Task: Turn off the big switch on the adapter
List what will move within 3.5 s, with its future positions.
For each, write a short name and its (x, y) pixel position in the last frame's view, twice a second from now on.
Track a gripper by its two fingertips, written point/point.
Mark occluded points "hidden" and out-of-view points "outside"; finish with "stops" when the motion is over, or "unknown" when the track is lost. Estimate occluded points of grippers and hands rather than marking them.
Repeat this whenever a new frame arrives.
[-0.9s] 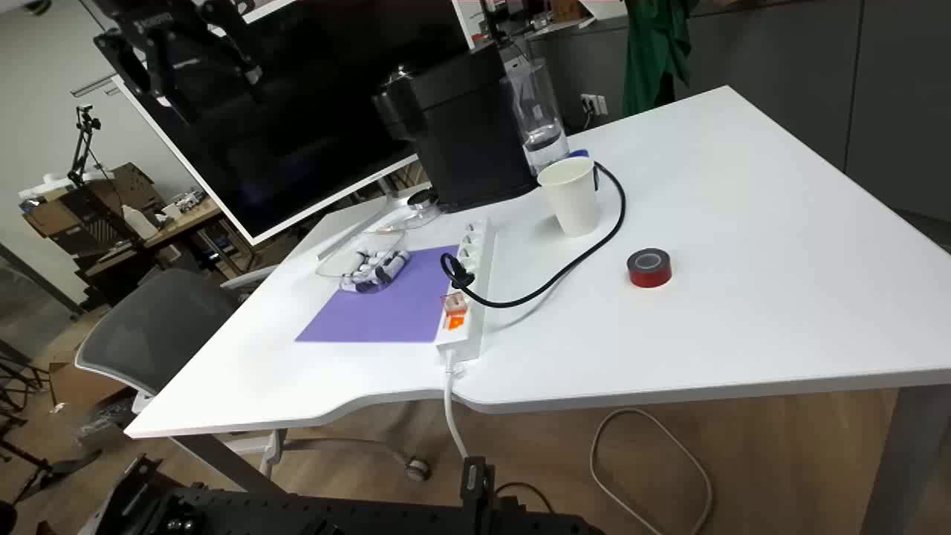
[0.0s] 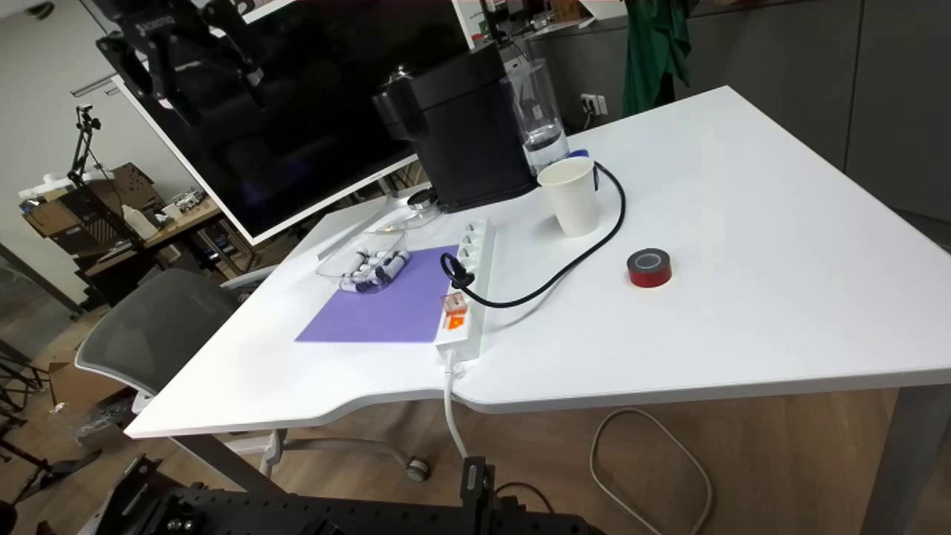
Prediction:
black two-finger gripper: (195, 125)/(263, 106) (271, 192)/(334, 171) (343, 255)/(383, 242) (391, 287)/(404, 283) (408, 292)/(415, 289) (415, 309)/(422, 306) (432, 321)/(438, 318) (442, 324)/(448, 321)

